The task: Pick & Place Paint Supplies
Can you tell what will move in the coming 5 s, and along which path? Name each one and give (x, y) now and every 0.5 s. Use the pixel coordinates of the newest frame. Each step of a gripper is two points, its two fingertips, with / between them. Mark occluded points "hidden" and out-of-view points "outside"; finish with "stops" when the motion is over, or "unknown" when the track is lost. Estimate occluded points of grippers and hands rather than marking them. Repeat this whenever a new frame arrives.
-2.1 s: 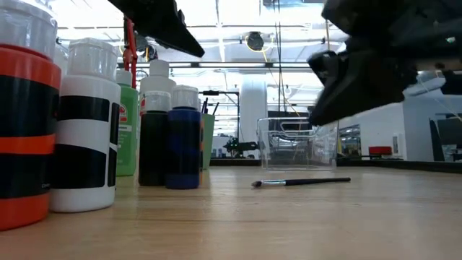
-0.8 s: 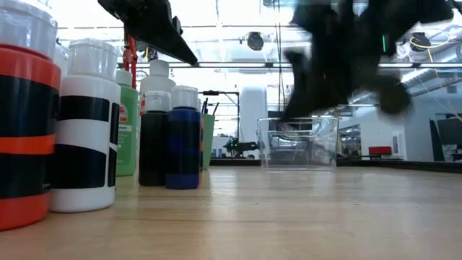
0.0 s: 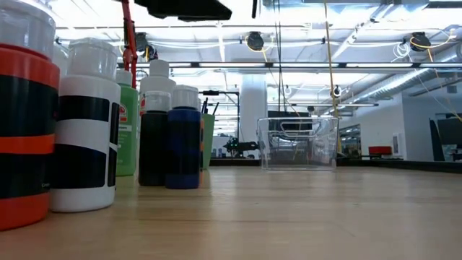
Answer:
black paintbrush: (255, 3) hidden hidden hidden hidden (196, 38) hidden hidden (278, 22) (280, 25) (279, 28)
robot's left gripper: (230, 21)/(223, 20) (246, 9)/(235, 7) (252, 8)/(250, 9) (239, 23)/(239, 24) (208, 29)/(208, 29) (198, 43)/(198, 43) outside (258, 9)/(258, 10) (261, 24)/(261, 25) (244, 2)/(244, 6) outside
robot's right gripper: outside outside outside outside outside (286, 18)/(280, 25) outside/(260, 10) outside/(261, 10) (270, 12)/(264, 24) (261, 30)/(260, 31) (264, 28)/(264, 29)

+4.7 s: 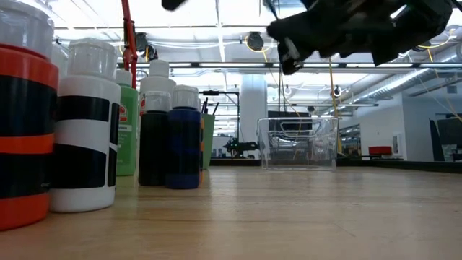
black paintbrush: (280, 26) (278, 29) (273, 31) (265, 32) (257, 34) (256, 32) (248, 27) (225, 28) (198, 57) hidden hidden
robot's left gripper: outside outside outside outside outside outside outside outside (201, 34)/(201, 34) (196, 76)/(196, 76) (202, 97)/(203, 97)
robot's right gripper: (265, 28)/(264, 28) (263, 29)/(263, 30) (255, 38)/(255, 39) (251, 31)/(251, 31) (245, 46)/(245, 46) (245, 38)/(244, 38) (245, 37)/(244, 38) (247, 47)/(244, 50) (263, 53)/(257, 58) (304, 32)/(291, 41) (299, 39)/(289, 45)

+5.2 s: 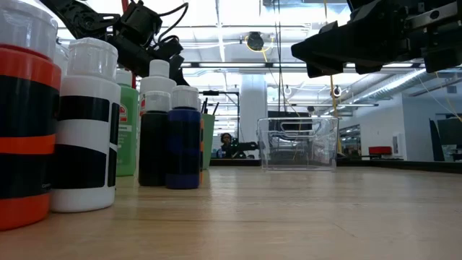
dark blue paint bottle: (183, 139) (183, 139) (183, 139) (183, 139) (183, 139) (183, 139) (183, 139) (183, 139) (185, 126) (189, 104) (215, 74)
robot's left gripper: (202, 99)/(202, 99) (198, 99)/(201, 97) (159, 49)/(158, 46) (135, 80)/(135, 80) (135, 100)/(135, 100) (137, 91)/(137, 91) (138, 87)/(138, 87) (138, 88)/(138, 88) stops
robot's right gripper: (299, 41)/(289, 47) (301, 51)/(291, 55) (304, 61)/(294, 65) (300, 60)/(290, 62) (239, 27)/(237, 33) (195, 48)/(190, 57) (182, 80)/(183, 86) (187, 97)/(187, 100) (186, 96)/(186, 100) (182, 79)/(181, 84) outside

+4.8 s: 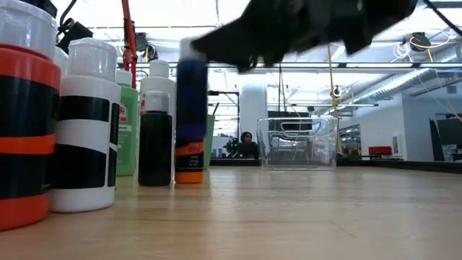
dark blue paint bottle: (192, 91) (249, 48) (273, 52) (261, 104) (270, 121) (274, 133) (272, 141) (269, 149) stops
robot's left gripper: (137, 91)/(138, 91) (138, 92)/(138, 92) (137, 98)/(137, 98) (136, 101)/(136, 101) (138, 91)/(139, 91) (140, 79)/(140, 79) (141, 71)/(141, 71) (141, 71)/(141, 71) (141, 73)/(141, 73) stops
robot's right gripper: (196, 44)/(194, 50) outside (268, 39)/(270, 41) (260, 79)/(262, 81) (271, 99)/(274, 100) (274, 114)/(277, 114) (271, 124)/(275, 124) (268, 124)/(275, 127) (277, 45)/(280, 54) (278, 4)/(273, 19) (186, 61)/(186, 76)

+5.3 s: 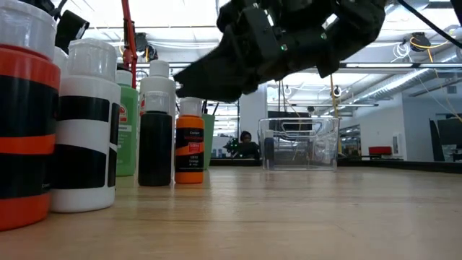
orange paint bottle: (190, 142) (189, 142) (189, 141) (210, 97) (265, 47) (283, 100) (282, 140) (284, 149) stops
robot's left gripper: (140, 81)/(140, 81) (140, 82)/(140, 82) (141, 77)/(141, 77) (141, 76)/(141, 76) (141, 78)/(141, 78) (140, 85)/(140, 85) (139, 90)/(139, 90) (140, 81)/(140, 81) (141, 74)/(141, 74) (141, 74)/(141, 75) (141, 78)/(141, 78)
robot's right gripper: (181, 78)/(182, 92) (191, 103)/(195, 110) (191, 102)/(194, 107) (197, 76)/(196, 81) (282, 16)/(285, 18) (282, 84)/(284, 85) (282, 119)/(284, 119) (287, 137)/(291, 137) (285, 118)/(292, 120) (303, 70)/(297, 82) outside/(313, 14)

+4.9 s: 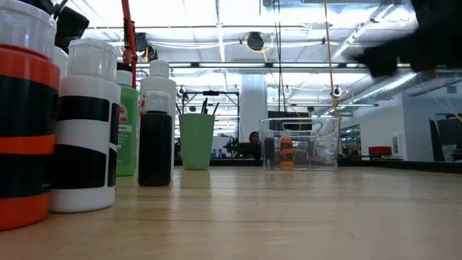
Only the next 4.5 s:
black paint bottle: (155, 140) (155, 140) (155, 140) (155, 139) (155, 139) (161, 140) (160, 140) (165, 146) (185, 169) (237, 176)
robot's right gripper: (356, 35)/(341, 47) (191, 36)/(200, 52) (162, 84)/(171, 97) (172, 95)/(173, 103) (176, 80)/(168, 89) (170, 78)/(167, 85) (161, 99)/(163, 109) (161, 97)/(162, 105) (176, 55)/(176, 55) (217, 97)/(216, 97)

